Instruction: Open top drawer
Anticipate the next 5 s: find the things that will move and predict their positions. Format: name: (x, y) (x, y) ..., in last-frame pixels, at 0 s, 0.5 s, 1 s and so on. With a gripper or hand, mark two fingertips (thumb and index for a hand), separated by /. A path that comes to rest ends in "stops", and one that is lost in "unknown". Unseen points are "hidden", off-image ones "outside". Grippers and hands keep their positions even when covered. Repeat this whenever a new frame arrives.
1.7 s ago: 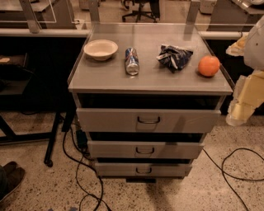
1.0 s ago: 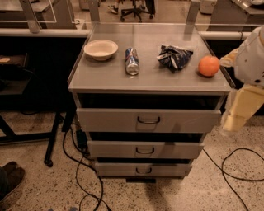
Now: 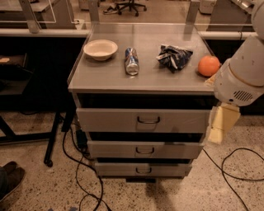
grey top drawer: (148, 114) (148, 114) (148, 114) (148, 114) (148, 114) (148, 114) (148, 114) (148, 114) (148, 116) (148, 118) (148, 120)
robot gripper with yellow fingers: (213, 143)/(205, 83) (202, 152)/(198, 95) (192, 156)/(192, 103) (186, 154)/(188, 105) (182, 152)/(184, 105) (178, 150)/(181, 105) (176, 150)/(179, 107) (174, 152)/(178, 110) (176, 156)/(179, 114) (182, 164)/(184, 119) (192, 176)/(194, 126)
human hand: outside (2, 156)/(0, 161) (8, 153)/(0, 157) (17, 147)/(7, 151) (23, 146)/(12, 149) (28, 146)/(17, 150) (26, 153)/(15, 156) (13, 167)/(6, 171) outside outside outside

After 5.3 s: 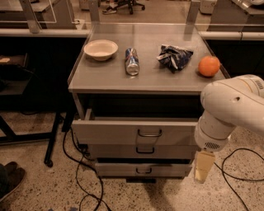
grey top drawer: (148, 121) (148, 121) (148, 121) (148, 121) (148, 122) (149, 126) (149, 130) (150, 136) (150, 137) (150, 139) (151, 145)
robot gripper with yellow fingers: (199, 182)/(200, 129) (191, 168)/(194, 118) (182, 156)/(185, 111) (176, 159)/(179, 116) (175, 166)/(177, 123) (183, 177)/(183, 131) (191, 188)/(190, 139) (198, 193)/(196, 143) (197, 197)/(195, 146) (197, 201)/(194, 150) (209, 206)/(205, 161)
human hand: outside (5, 138)/(1, 143) (14, 142)/(5, 146) (17, 146)/(7, 150) outside outside outside outside outside outside outside

